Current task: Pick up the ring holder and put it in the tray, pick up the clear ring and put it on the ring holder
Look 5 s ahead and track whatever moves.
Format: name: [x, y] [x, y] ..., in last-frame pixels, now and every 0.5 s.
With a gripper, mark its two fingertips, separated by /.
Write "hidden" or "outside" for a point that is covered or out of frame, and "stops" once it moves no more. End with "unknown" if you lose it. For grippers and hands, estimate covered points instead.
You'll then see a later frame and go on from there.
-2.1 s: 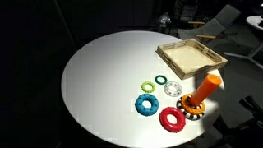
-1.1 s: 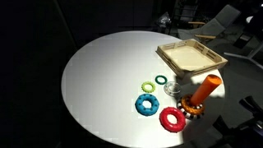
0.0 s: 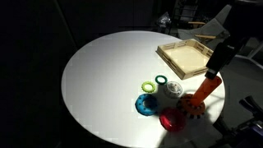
orange ring holder with striped base: [198, 99] [198, 99] [198, 99] [199, 95] [200, 72] [203, 52] [203, 47] [198, 48] [196, 51] [198, 53] [202, 53]
gripper: [225, 64]/[211, 77] [227, 68]/[212, 82] [225, 73]/[210, 86] [219, 79]/[212, 85] [221, 56]/[213, 61] [225, 32]/[216, 36] [221, 29]/[213, 33] [213, 30]/[205, 34] [209, 36]/[202, 39] [211, 38]/[203, 41] [219, 37]/[211, 40]

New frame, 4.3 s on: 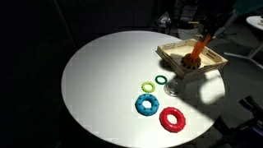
orange ring holder with striped base: [196, 53] [200, 53] [205, 54] [207, 54] [204, 55] [202, 56] [200, 57] stops
gripper: [210, 37]/[202, 41] [215, 37]/[207, 40] [224, 38]/[216, 41] [228, 38]/[219, 42] [223, 39]/[215, 42] [218, 44]/[211, 46] [218, 43]/[208, 46] [221, 37]/[204, 42] [220, 36]/[204, 42] [214, 47]/[199, 55] [214, 50]/[199, 58]

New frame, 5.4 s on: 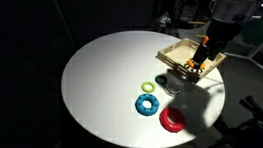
clear ring: [173, 89] [173, 89] [173, 89] [173, 89] [173, 89] [171, 88] [171, 87] [179, 72] [189, 55] [199, 41] [206, 36]
gripper: [211, 60]/[197, 68] [201, 70]/[188, 79] [196, 81]/[182, 89] [191, 84]/[178, 92] [182, 85]/[169, 93] [178, 85]/[165, 93] [178, 84]/[166, 91] [183, 73]/[170, 80] [195, 52]/[181, 59] [206, 38]/[191, 44] [211, 32]/[195, 37]

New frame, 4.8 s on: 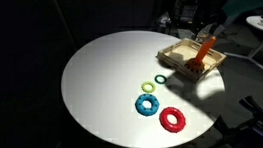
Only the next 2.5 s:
clear ring: [204, 36] [208, 36] [211, 37] [214, 40] [218, 45] [202, 58]
gripper: [210, 34]/[194, 39] [213, 32]/[197, 36] [217, 35]/[201, 40] [221, 36]/[204, 41] [226, 42]/[209, 47] [229, 44]/[211, 49]

